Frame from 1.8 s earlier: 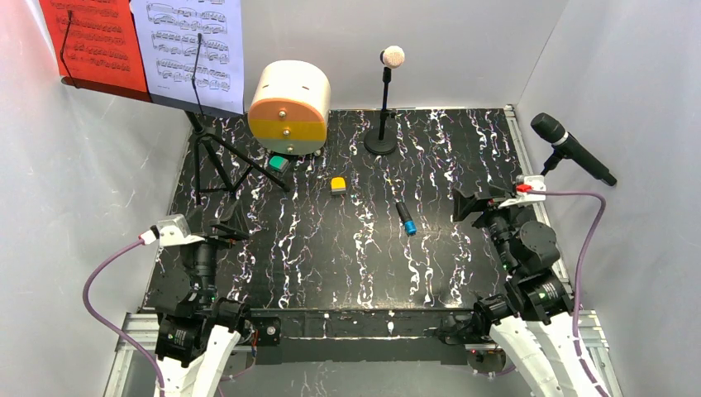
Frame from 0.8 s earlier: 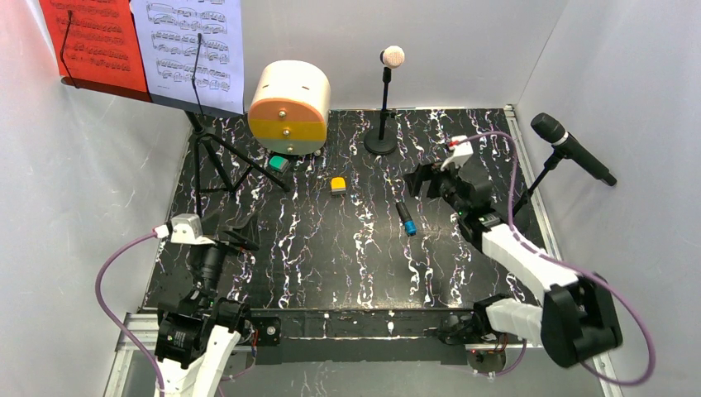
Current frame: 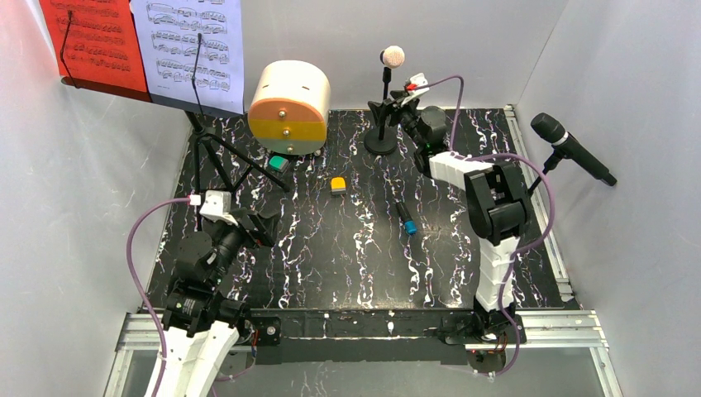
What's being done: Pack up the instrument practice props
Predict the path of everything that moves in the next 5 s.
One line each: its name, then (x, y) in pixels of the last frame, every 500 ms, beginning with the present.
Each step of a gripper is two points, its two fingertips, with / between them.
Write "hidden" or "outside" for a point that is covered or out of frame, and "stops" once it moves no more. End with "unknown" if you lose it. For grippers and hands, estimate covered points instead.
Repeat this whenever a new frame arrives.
pink microphone: (392, 56) (392, 56) (384, 81) (372, 109) (355, 145) (352, 164) (356, 167) (356, 167) (356, 167) (346, 172) (348, 171)
black microphone stand with round base: (382, 115) (382, 115) (381, 140) (374, 166) (360, 197) (354, 212) stops
left gripper: (274, 245)/(280, 213) (277, 246)/(287, 214) (281, 248)/(295, 216) (285, 244)/(302, 213) (291, 234)/(311, 205) (309, 231)/(329, 205) (331, 232)/(350, 207) (347, 229)/(365, 205) (350, 227)/(366, 204) (350, 222)/(365, 197) (350, 219)/(366, 194)
right gripper: (378, 123)/(368, 102) (382, 118)/(373, 99) (382, 141)/(373, 123) (375, 167)/(366, 149) (361, 201)/(352, 182) (353, 220)/(342, 198) (365, 214)/(369, 197) (367, 220)/(371, 213) (361, 219)/(366, 212) (358, 220)/(361, 216) (358, 222)/(361, 217)

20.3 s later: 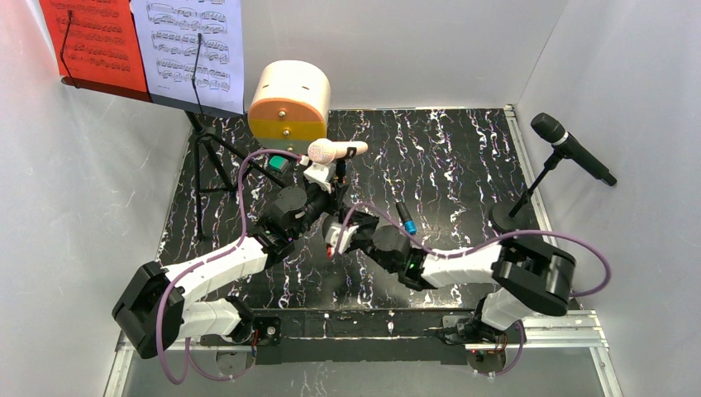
right gripper: (344, 216)/(352, 209) (345, 215)/(354, 208) (350, 216)/(363, 207) (349, 214)/(365, 208) (348, 214)/(359, 209) (347, 215)/(355, 209) (346, 217)/(351, 209) (342, 217)/(349, 212) (344, 217)/(355, 212) (348, 218)/(365, 206) (347, 217)/(360, 208)

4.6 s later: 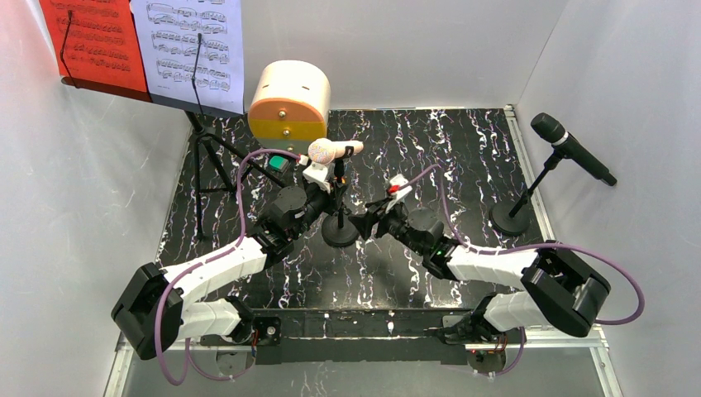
pink microphone: (334, 150) (334, 150) (334, 150) (334, 150) (334, 150) (336, 150) (343, 155) (346, 161) (348, 168) (351, 176) (355, 185)
black microphone stand with round base: (340, 205) (340, 205) (340, 205) (340, 205) (340, 205) (342, 205) (349, 208) (352, 210) (353, 212) (353, 215) (359, 217)
left gripper: (336, 204)/(347, 185) (336, 204)/(347, 185) (336, 204)/(347, 185) (336, 204)/(347, 185) (336, 204)/(347, 185) (339, 204)/(350, 185) (345, 209)/(358, 188) (348, 214)/(360, 196) (349, 219)/(361, 202) (350, 225)/(361, 207) (340, 243)/(351, 217)
right gripper: (348, 218)/(366, 205) (347, 217)/(359, 209) (346, 216)/(352, 212) (346, 216)/(349, 210) (345, 215)/(352, 208) (351, 218)/(363, 206) (354, 205)/(368, 185) (346, 189)/(363, 171) (347, 189)/(360, 173) (350, 194)/(361, 181) (357, 201)/(364, 190)

